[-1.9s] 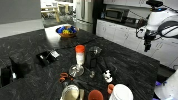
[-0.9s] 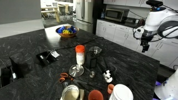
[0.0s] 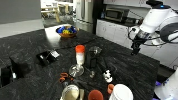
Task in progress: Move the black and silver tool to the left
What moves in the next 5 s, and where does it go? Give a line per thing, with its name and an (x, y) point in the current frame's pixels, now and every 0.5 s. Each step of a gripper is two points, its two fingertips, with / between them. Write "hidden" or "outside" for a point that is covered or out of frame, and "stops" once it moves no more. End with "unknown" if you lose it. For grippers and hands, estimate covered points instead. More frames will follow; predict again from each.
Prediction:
gripper: (132, 48)/(132, 55) (128, 50)/(129, 57) (128, 50)/(129, 58) (123, 55)/(121, 62) (116, 58)/(111, 63) (116, 58)/(111, 63) (114, 62)/(109, 65) (112, 66)/(107, 69) (111, 67)/(105, 70) (108, 68)/(105, 70) (108, 69)/(106, 70)

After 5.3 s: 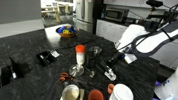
black and silver can opener: (106, 70) (111, 68) (108, 64) (96, 62) (80, 60) (67, 58) (64, 57) (61, 57) (59, 56) stops
gripper: (109, 68)/(107, 69) (114, 65)/(113, 66) (111, 64)/(110, 65) (98, 55)/(97, 57) (82, 56)/(80, 58) (69, 56)/(67, 57) (65, 54)/(62, 56) (65, 55)/(62, 56) (65, 52)/(62, 52) (64, 54)/(61, 53) (63, 57)/(59, 56)

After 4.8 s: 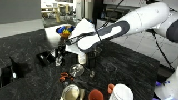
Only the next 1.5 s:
black and silver can opener: (58, 56) (59, 58) (62, 61) (62, 61)

